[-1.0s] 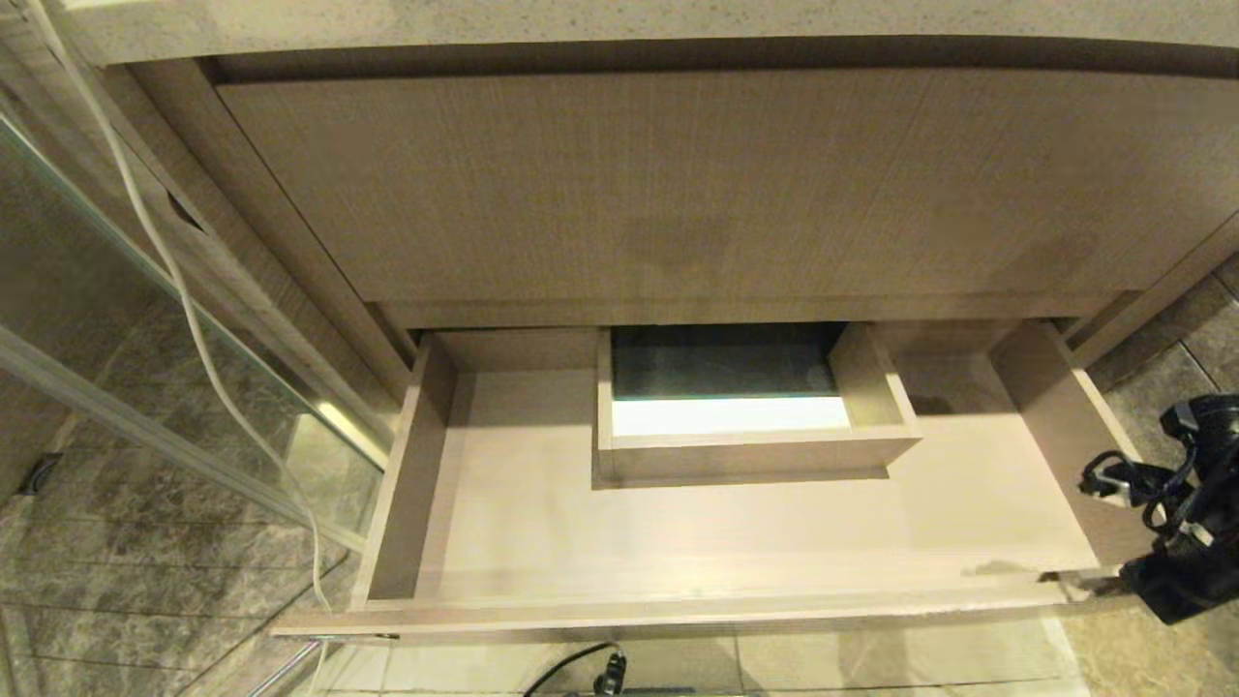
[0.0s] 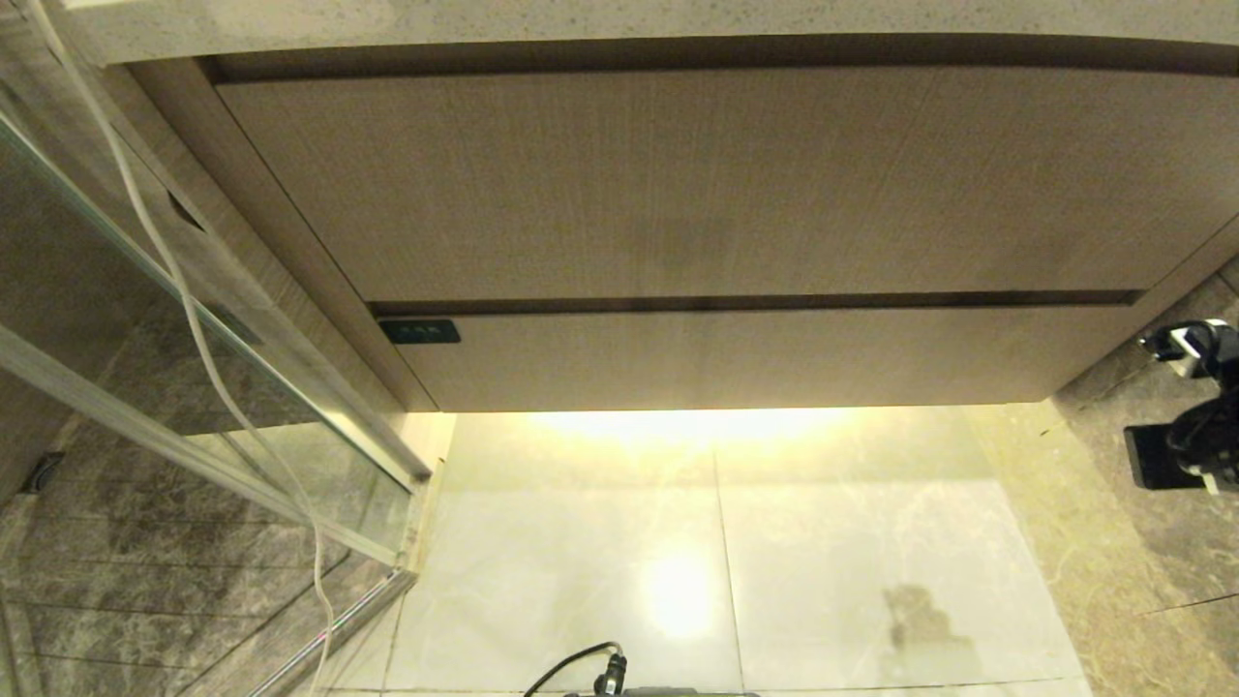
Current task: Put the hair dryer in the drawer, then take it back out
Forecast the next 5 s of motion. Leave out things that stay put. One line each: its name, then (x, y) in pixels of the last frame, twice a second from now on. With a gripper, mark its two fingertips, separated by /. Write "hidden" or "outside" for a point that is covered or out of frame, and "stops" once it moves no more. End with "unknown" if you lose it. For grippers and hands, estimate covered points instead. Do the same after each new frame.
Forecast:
robot's right gripper: (1146, 445)/(1149, 445) outside outside outside outside stops

